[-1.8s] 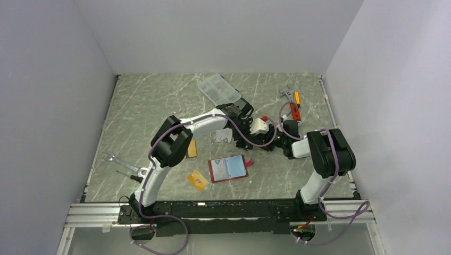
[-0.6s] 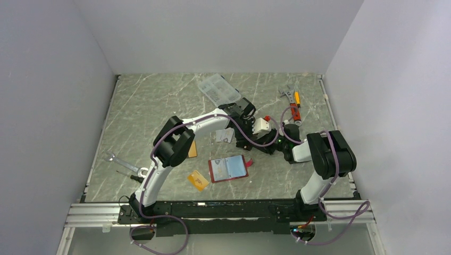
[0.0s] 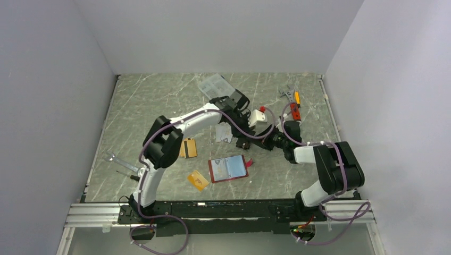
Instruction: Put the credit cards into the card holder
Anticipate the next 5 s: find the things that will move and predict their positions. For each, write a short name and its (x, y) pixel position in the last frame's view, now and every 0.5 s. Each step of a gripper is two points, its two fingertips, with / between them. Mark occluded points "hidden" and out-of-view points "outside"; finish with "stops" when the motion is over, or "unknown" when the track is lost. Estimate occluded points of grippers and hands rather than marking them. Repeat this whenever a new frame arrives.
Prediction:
black credit card: (247, 139) (249, 135) (244, 132) (239, 129) (236, 128) (234, 128) (233, 128) (235, 129) (243, 130) (247, 138) (245, 156)
robot's left gripper: (246, 137)/(246, 139) (231, 116)/(233, 120) (232, 130)/(233, 131) (234, 127)/(234, 129) (232, 128)/(232, 128) (233, 128)/(233, 128) (231, 123)/(230, 124) (230, 123)/(229, 123) (228, 119)/(227, 119) (226, 126)/(226, 128) (213, 161)/(214, 164)
robot's right gripper: (250, 139)/(250, 139) (252, 138)/(252, 138) (248, 133)/(248, 133) (243, 130)/(243, 130) (238, 129)/(238, 129) (232, 131)/(233, 131) (233, 132)/(233, 132) (228, 133)/(228, 133) (241, 131)/(241, 131) (244, 145)/(244, 145) (245, 161)/(245, 161)

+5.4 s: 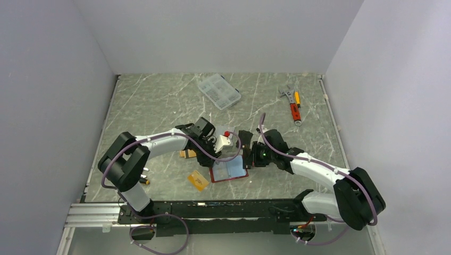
black credit card: (247, 158) (249, 158) (249, 158) (247, 158) (247, 159) (246, 160) (245, 160) (244, 160) (241, 160) (237, 159) (232, 160)
robot's right gripper: (246, 163)/(246, 163) (247, 162)/(247, 162) (247, 162)/(247, 162) (246, 163)/(246, 163) (246, 163)/(246, 163) (245, 164)/(245, 164) (243, 163)/(243, 163) (241, 164)/(241, 164) (235, 165)/(235, 165) (232, 166)/(232, 166) (227, 165)/(227, 165)

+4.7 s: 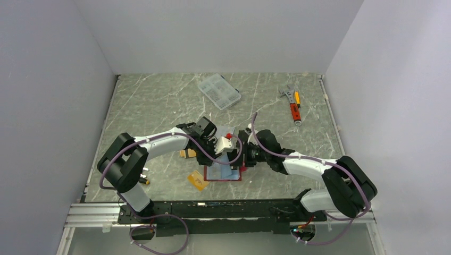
black credit card: (235, 159) (231, 160) (234, 159) (238, 160) (235, 163) (232, 167) stops
robot's left gripper: (211, 164)/(211, 165) (210, 161)/(210, 163) (210, 153)/(210, 155) (222, 166)/(222, 167) (218, 159)/(219, 161) (204, 167)/(203, 169) stops
robot's right gripper: (230, 164)/(230, 164) (226, 164)/(226, 164) (230, 165)/(230, 165) (242, 162)/(242, 162) (234, 164)/(235, 164) (229, 172)/(229, 172) stops

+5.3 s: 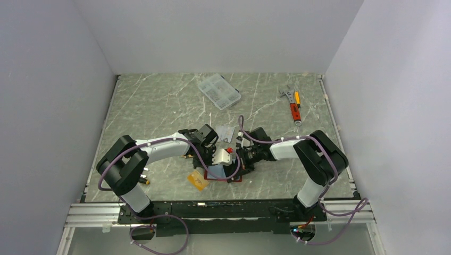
robot's right gripper: (230, 176)/(230, 176) (227, 173)/(227, 173) (227, 170)/(227, 170) (226, 168)/(230, 169) (231, 167)/(237, 168) (234, 167)/(236, 167) stops

